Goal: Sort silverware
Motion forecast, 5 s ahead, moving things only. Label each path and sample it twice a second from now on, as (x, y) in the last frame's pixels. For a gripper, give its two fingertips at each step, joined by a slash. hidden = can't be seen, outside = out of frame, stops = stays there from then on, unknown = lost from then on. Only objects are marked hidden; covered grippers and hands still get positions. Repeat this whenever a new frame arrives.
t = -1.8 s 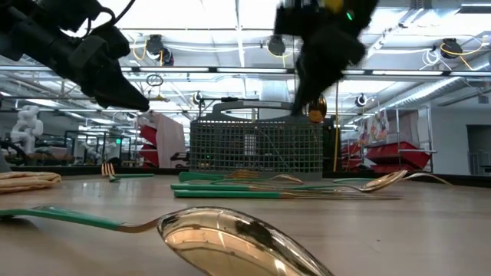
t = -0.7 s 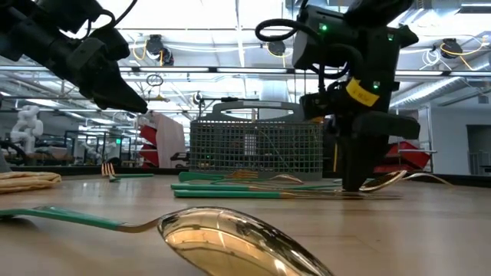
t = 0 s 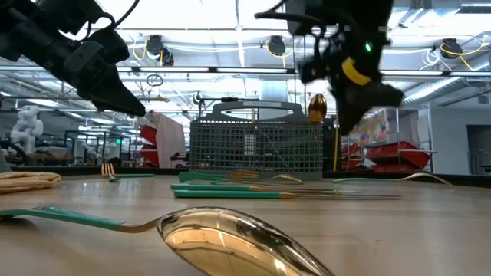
gold spoon with green handle: (343, 136) (324, 66) (318, 68) (318, 71) (326, 90) (320, 116) (313, 135) stops
robot's right gripper: (342, 134)/(342, 134) (320, 67)/(320, 67) (323, 60)/(323, 60) (323, 62)/(323, 62) (333, 81)/(333, 81) (330, 90)/(330, 90) (332, 92)/(324, 88) (324, 72)/(314, 64) (267, 29)/(270, 31) (286, 125)/(281, 128) (255, 174)/(251, 175)

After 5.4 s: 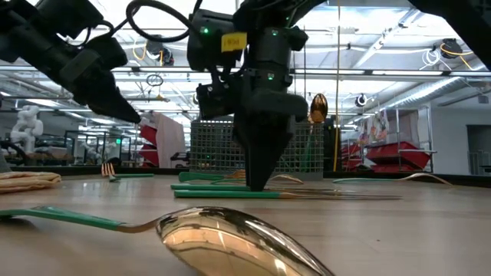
gold knife with green handle: (254, 188) (247, 188) (268, 168) (267, 122) (260, 83) (262, 88) (264, 93) (264, 99) (255, 122) (250, 138) (249, 140)
robot's right gripper: (258, 207)/(254, 204) (265, 212)/(265, 212) (268, 171)/(268, 171) (265, 101)/(265, 101) (266, 76)/(266, 76) (261, 71)/(261, 71) (267, 93)/(267, 93) (264, 97)/(264, 97) (265, 105)/(258, 102) (262, 102)/(254, 97) (254, 85)/(249, 77)

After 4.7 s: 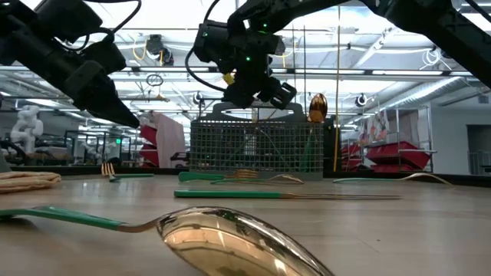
gold knife with green handle: (285, 195) (285, 195) (285, 195) (285, 195) (285, 195) (284, 194) (282, 194) (277, 184) (271, 147) (267, 105) (266, 106)
robot's right gripper: (263, 98)/(255, 92) (234, 99)/(231, 93) (221, 135)/(216, 132) (248, 152)/(243, 153) (272, 152)/(260, 152) (276, 211)/(268, 207) (278, 234)/(278, 233) (259, 193)/(259, 192) (265, 144)/(265, 144) (257, 100)/(257, 100) (267, 87)/(267, 87)

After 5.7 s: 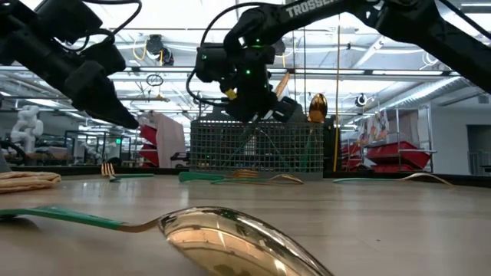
gold knife with green handle: (265, 108) (271, 137) (272, 143) stops
gold fork with green handle: (110, 173) (110, 173) (110, 173) (110, 173) (110, 173) (110, 173) (110, 173) (101, 175) (106, 175) (139, 147) (183, 142)
robot's left gripper: (136, 126)/(136, 124) (131, 128)/(133, 129) (132, 128)/(135, 130) (156, 95)/(156, 94) (127, 120)/(114, 119) (124, 154)/(112, 155) (119, 164)/(106, 166) (106, 179)/(92, 180) (101, 182)/(99, 182) (133, 151)/(133, 151) (195, 89)/(195, 89)
robot's right gripper: (261, 113)/(260, 113) (264, 111)/(253, 103) (262, 74)/(254, 62) (276, 24)/(273, 11) (293, 27)/(290, 16) (295, 21)/(291, 13) (295, 20)/(291, 12) (295, 21)/(292, 13) (295, 16)/(292, 9) (294, 11)/(292, 4) outside

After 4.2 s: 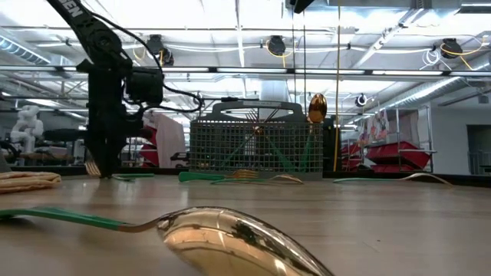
gold fork with green handle: (107, 173) (160, 129) (199, 150) (164, 165) (137, 177) (137, 177) (137, 177) (137, 177) (137, 177) (155, 168) (197, 139)
robot's left gripper: (107, 175)/(106, 175) (158, 125)/(158, 125) (199, 81)/(199, 81) (171, 124)/(171, 124) (149, 134)/(141, 136) (137, 153)/(121, 155) (148, 169)/(132, 173) (139, 187)/(122, 189) (133, 193)/(132, 194) (159, 165)/(159, 165) (208, 127)/(208, 127)
robot's right gripper: (295, 12)/(292, 4) (294, 9)/(294, 2) outside outside (347, 31)/(341, 27) (361, 46)/(355, 40) (360, 45)/(355, 40) (361, 45)/(356, 40) (364, 41)/(360, 37) (372, 35)/(368, 32) (382, 2)/(381, 4)

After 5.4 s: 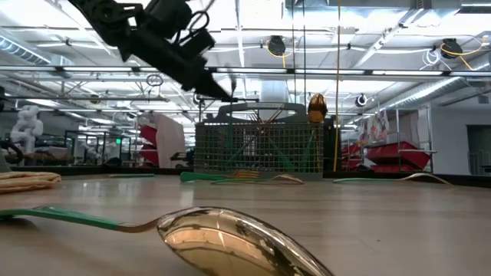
gold fork with green handle: (231, 111) (242, 73) (240, 114) (239, 143) stops
gold fork with green handle: (220, 176) (220, 176) (219, 176) (219, 176) (219, 176) (219, 176) (220, 176) (223, 164) (243, 99) (264, 56) (277, 65)
robot's left gripper: (230, 98)/(230, 98) (240, 64)/(240, 64) (240, 55)/(240, 55) (232, 107)/(232, 110) (230, 154)/(230, 157) (234, 160)/(234, 163) (237, 179)/(237, 181) (237, 171)/(237, 171) (271, 63)/(271, 63) (266, 44)/(266, 44) (279, 62)/(279, 62)
robot's right gripper: outside outside outside outside outside outside (423, 2)/(419, 9) outside/(419, 8) outside/(421, 6) outside outside

